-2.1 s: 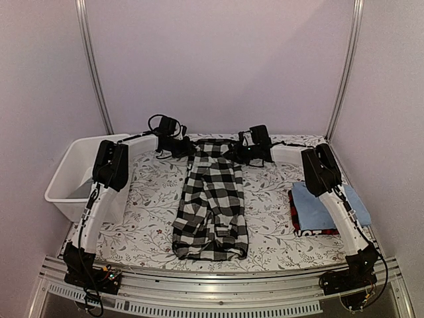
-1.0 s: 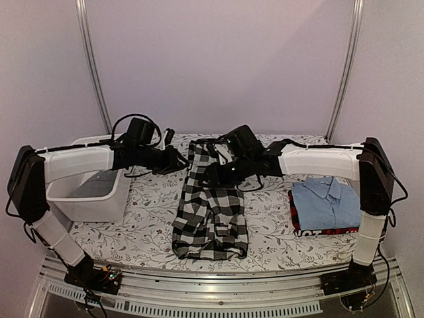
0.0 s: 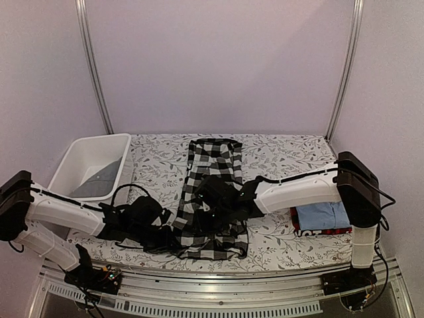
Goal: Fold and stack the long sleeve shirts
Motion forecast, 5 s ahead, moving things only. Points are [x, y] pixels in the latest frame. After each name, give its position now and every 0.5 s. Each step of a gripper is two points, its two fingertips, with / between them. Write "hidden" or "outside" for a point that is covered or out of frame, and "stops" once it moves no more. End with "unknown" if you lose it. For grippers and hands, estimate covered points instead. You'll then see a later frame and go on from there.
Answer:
robot's left gripper: [177, 249]/[181, 248] [177, 249]/[181, 248] [176, 250]/[180, 249] [176, 250]/[180, 249] [175, 247]/[179, 247] [173, 247]/[177, 246] [183, 238]/[187, 238] [181, 259]/[185, 259] [176, 236]/[183, 234] [168, 229]/[177, 227] [174, 230]/[180, 229]
robot's right gripper: [192, 230]/[200, 229] [194, 234]/[204, 233] [195, 232]/[201, 232] [200, 232]/[200, 232] [201, 231]/[201, 231] [203, 235]/[207, 235] [214, 231]/[219, 231] [229, 256]/[233, 256] [232, 236]/[246, 238] [242, 228]/[256, 232] [236, 232]/[246, 236]

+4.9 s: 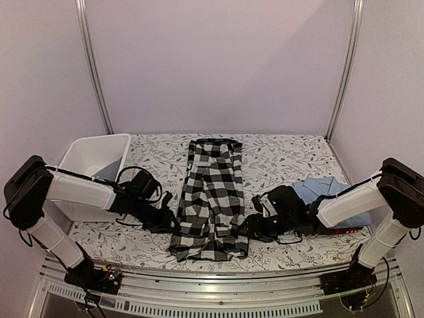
black and white checked shirt: [212, 203] [212, 203] [212, 203] [213, 196] [213, 186] [213, 182] [213, 183] [213, 183] [212, 188] [212, 184] [213, 177]
robot's left gripper: [173, 231]/[180, 229] [178, 232]/[181, 231] [181, 231]/[181, 231] [186, 215]/[186, 215] [185, 196]/[185, 196] [184, 195]/[188, 192] [176, 193]/[187, 187] [173, 217]/[185, 214] [182, 221]/[184, 220] [181, 217]/[181, 217] [184, 182]/[187, 181]
robot's right gripper: [236, 232]/[247, 236] [232, 230]/[240, 234] [236, 234]/[236, 234] [232, 218]/[232, 218] [234, 197]/[234, 197] [231, 195]/[236, 199] [229, 191]/[240, 197] [232, 211]/[245, 215] [230, 218]/[233, 219] [229, 213]/[230, 213] [231, 179]/[235, 182]

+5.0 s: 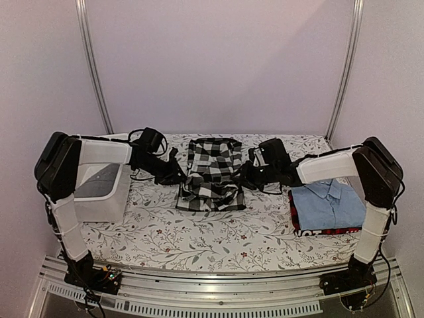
robot's left gripper: [184, 182]/[187, 180] [179, 169]/[189, 164] [165, 194]/[168, 193] [186, 187]/[187, 187] [193, 180]/[194, 179] [192, 180]/[193, 179] [191, 179]/[193, 178] [183, 179]/[188, 178] [180, 185]/[184, 184] [184, 186]/[187, 185] [187, 187]/[190, 186]
robot's right gripper: [231, 178]/[236, 181] [232, 168]/[243, 173] [234, 203]/[239, 204] [231, 218]/[232, 218] [226, 222]/[229, 223] [223, 200]/[226, 202] [217, 169]/[220, 170] [220, 162]/[226, 163] [215, 175]/[216, 175] [202, 187]/[204, 188] [200, 175]/[202, 176]

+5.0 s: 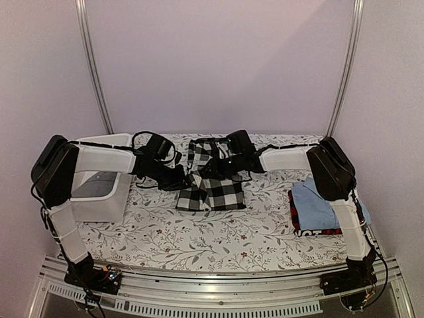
robot's left gripper: [187, 187]/[190, 186] [191, 183]/[194, 182] [185, 174]/[189, 173] [181, 177]/[186, 176] [179, 176]/[185, 174] [190, 175]/[194, 173] [195, 183]/[199, 182] [196, 179]/[201, 177] [197, 177]/[202, 175] [197, 180]/[204, 178] [191, 162]/[202, 159]
robot's right gripper: [200, 174]/[202, 175] [202, 181]/[207, 183] [204, 154]/[211, 157] [204, 167]/[211, 170] [201, 177]/[203, 177] [209, 177]/[210, 178] [218, 170]/[228, 172] [229, 173]/[239, 175] [236, 176]/[236, 176] [235, 178]/[243, 179] [238, 163]/[251, 165]

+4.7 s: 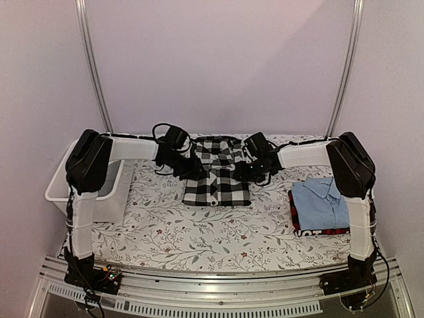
black and white checked shirt: [217, 172] [217, 172] [216, 174] [216, 174] [216, 174] [216, 174] [217, 179] [219, 186] [219, 198] [220, 194] [222, 190]
robot's left gripper: [196, 176]/[205, 174] [190, 170]/[197, 168] [190, 201]/[195, 200] [190, 201]/[195, 199] [186, 200]/[191, 199] [182, 206]/[187, 204] [184, 208]/[189, 207] [188, 210]/[188, 210] [180, 231]/[180, 231] [185, 187]/[185, 187] [202, 168]/[202, 168]
robot's right gripper: [235, 176]/[247, 177] [230, 163]/[240, 164] [230, 183]/[239, 184] [240, 197]/[245, 197] [247, 207]/[254, 209] [246, 206]/[254, 207] [243, 203]/[248, 204] [248, 208]/[248, 208] [247, 237]/[247, 237] [247, 191]/[247, 191] [248, 170]/[248, 170]

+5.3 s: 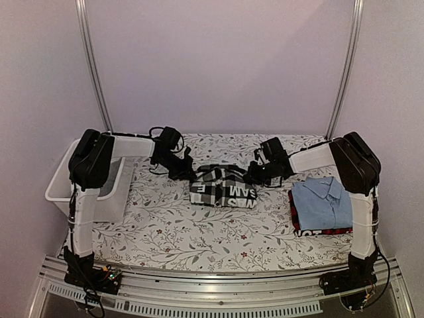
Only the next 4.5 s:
black and white checked shirt: [223, 187] [218, 209] [215, 203] [206, 199] [201, 199] [197, 197] [197, 197] [210, 200] [220, 206] [221, 207]
robot's left gripper: [196, 178]/[196, 178] [185, 193]/[185, 193] [182, 184]/[182, 184] [174, 182]/[174, 182] [167, 182]/[168, 182] [157, 178]/[169, 174] [177, 197]/[182, 197] [184, 213]/[188, 213] [195, 214]/[200, 214] [207, 200]/[211, 200]
robot's right gripper: [244, 180]/[244, 180] [249, 193]/[249, 193] [244, 180]/[244, 180] [238, 172]/[243, 174] [210, 174]/[224, 174] [196, 182]/[211, 179] [192, 181]/[208, 178] [206, 187]/[223, 184] [229, 186]/[248, 184] [227, 211]/[237, 210]

